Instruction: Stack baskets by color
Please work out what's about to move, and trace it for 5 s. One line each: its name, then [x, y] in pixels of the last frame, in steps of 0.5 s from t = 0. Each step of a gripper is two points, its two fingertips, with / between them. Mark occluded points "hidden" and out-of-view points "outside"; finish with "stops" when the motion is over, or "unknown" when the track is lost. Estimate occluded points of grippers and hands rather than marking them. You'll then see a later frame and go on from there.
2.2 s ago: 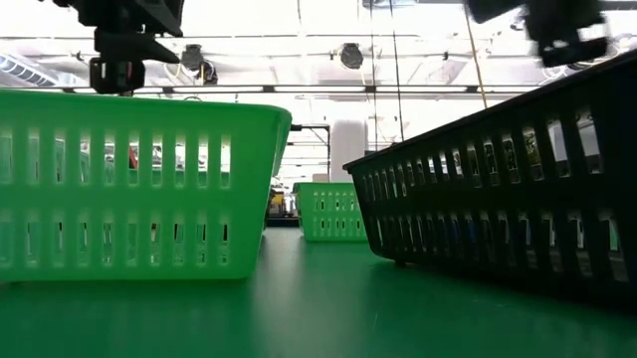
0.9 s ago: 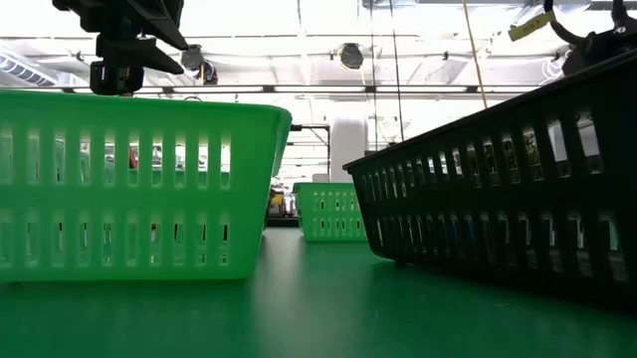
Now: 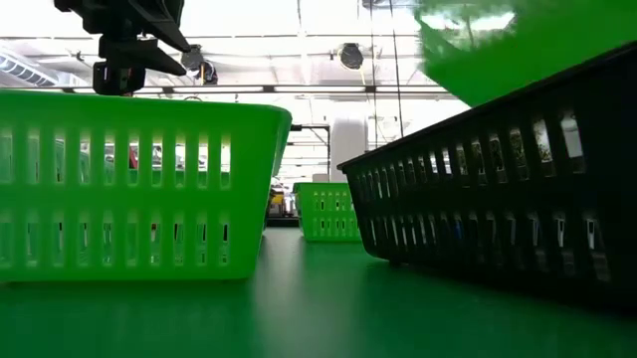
green slotted basket: [542, 42] [388, 32] [324, 46] [346, 111] [356, 153] [349, 158] [345, 165] [346, 181] [347, 198] [348, 205] [348, 206]
robot's left gripper: [187, 70]/[190, 49] [187, 70]/[191, 49] [220, 19]/outside [269, 29]/[273, 6] [269, 34]/[273, 12] [265, 39]/[271, 18] [258, 49]/[263, 29] [255, 52]/[260, 33] [254, 53]/[260, 33] [253, 55]/[259, 36] [245, 62]/[253, 43]
robot's right gripper: [565, 43]/[565, 44] [413, 48]/[413, 49] [356, 64]/[356, 64] [393, 130]/[394, 131] [377, 152]/[377, 152] [373, 162]/[374, 162] [376, 165]/[378, 167] [379, 169]/[381, 171] [378, 169]/[383, 173] [370, 153]/[391, 169] [377, 90]/[393, 114]

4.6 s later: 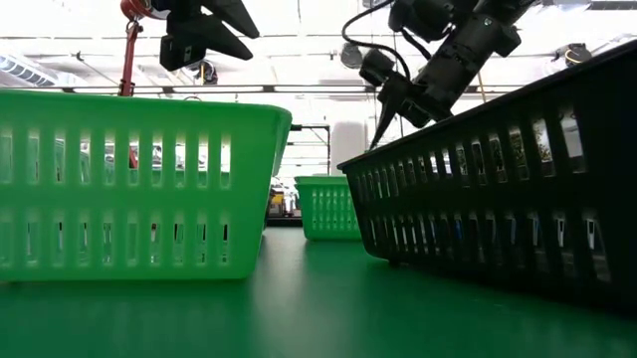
black slotted basket: [503, 182] [503, 182] [503, 182] [503, 182] [503, 182] [503, 182] [503, 182] [503, 182] [506, 182] [512, 183] [518, 184]
robot's left gripper: [254, 56]/[259, 37] [236, 66]/[245, 46] [159, 46]/[178, 23] [250, 7]/outside [335, 55]/outside [424, 70]/[469, 23] [354, 119]/[402, 82] [326, 154]/[374, 124] [359, 131]/[406, 99] [337, 175]/[386, 145] [365, 191]/[381, 181]
robot's right gripper: [371, 150]/[393, 167] [389, 78]/[402, 103] [420, 53]/[423, 77] [436, 52]/[437, 76] [437, 52]/[438, 76] [434, 44]/[437, 69] [442, 26]/[444, 54] [448, 16]/[447, 44] [447, 17]/[447, 45] [442, 27]/[443, 53] [439, 34]/[440, 58]

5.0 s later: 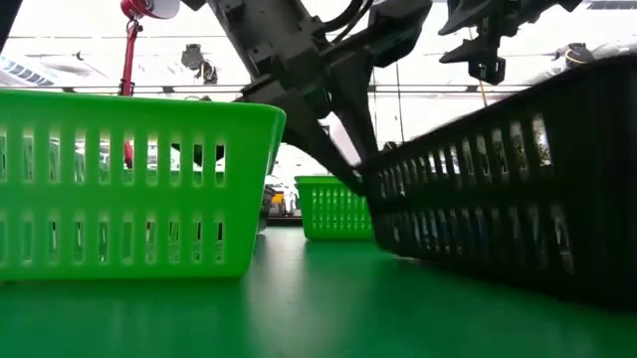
black slotted basket: [518, 184] [510, 97] [423, 28] [279, 32] [215, 61] [214, 101] [213, 153] [212, 192] [214, 200] [216, 206] [216, 206]
robot's left gripper: [365, 191]/[381, 181] [406, 140]/[408, 139] [338, 63]/[339, 62] [253, 55]/[254, 54] [214, 71]/[215, 70] [211, 88]/[212, 87] [211, 146]/[212, 146] [208, 161]/[209, 161] [203, 166]/[213, 161] [199, 150]/[214, 140] [87, 92]/[101, 74]
robot's right gripper: [439, 34]/[440, 58] [439, 34]/[440, 59] [433, 44]/[434, 66] [432, 52]/[435, 73] [429, 56]/[436, 76] [429, 56]/[436, 76] [429, 56]/[436, 76] [429, 56]/[436, 76] [429, 58]/[435, 78] [429, 50]/[437, 72] [423, 20]/[433, 46]

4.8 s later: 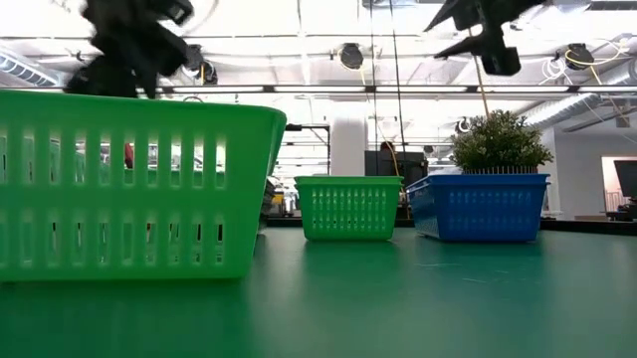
blue slotted basket: hidden hidden hidden hidden [105, 22] [141, 23] [201, 25] [261, 27] [280, 33] [290, 40] [297, 52]
robot's left gripper: [144, 116]/[157, 102] outside/[10, 83] outside outside [76, 46]/[77, 45] [166, 7]/[167, 7] [234, 0]/outside outside outside outside outside
robot's right gripper: [425, 32]/[434, 56] [422, 13]/[432, 40] outside/[420, 24] outside/[416, 10] outside outside outside [313, 0]/[324, 13] [322, 18]/[323, 19] [323, 22]/[323, 23] [330, 32]/[330, 33]

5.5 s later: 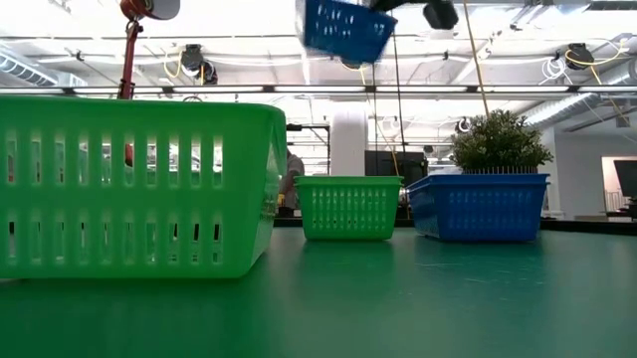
blue slotted basket: [347, 26] [401, 3] [424, 0] [438, 40] [451, 90] [462, 130] [469, 145] [476, 154] [483, 178] [478, 194] [470, 200]
robot's right gripper: [370, 15]/[370, 15] outside outside [474, 2]/[474, 2] [466, 83]/[466, 84] [479, 125]/[480, 126] [489, 143]/[489, 143] [487, 143]/[487, 143] [499, 156]/[499, 156] [482, 174]/[483, 175] [480, 175]/[484, 178]

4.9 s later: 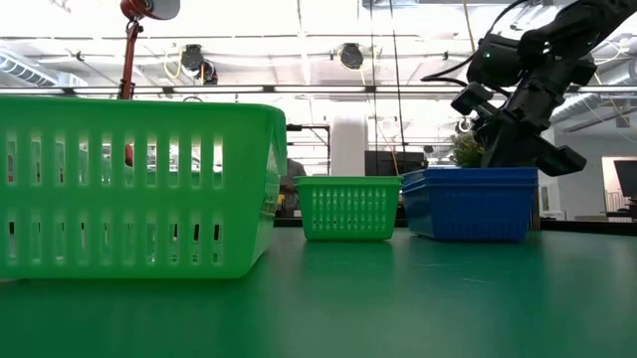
green slotted basket: [131, 187] [131, 187] [131, 187] [131, 187] [131, 187] [134, 176] [217, 33] [244, 0] [272, 0] [301, 0] [313, 3]
robot's left gripper: outside outside outside [13, 102]/[111, 79] [50, 191]/[121, 182] [108, 172]/[112, 171] [176, 38]/[178, 37] outside outside outside [297, 36]/[297, 35]
robot's right gripper: [481, 176]/[483, 177] [471, 160]/[487, 173] [471, 105]/[488, 127] [474, 13]/[480, 42] [476, 8]/[481, 37] [478, 6]/[482, 35] [482, 14]/[487, 43] stops

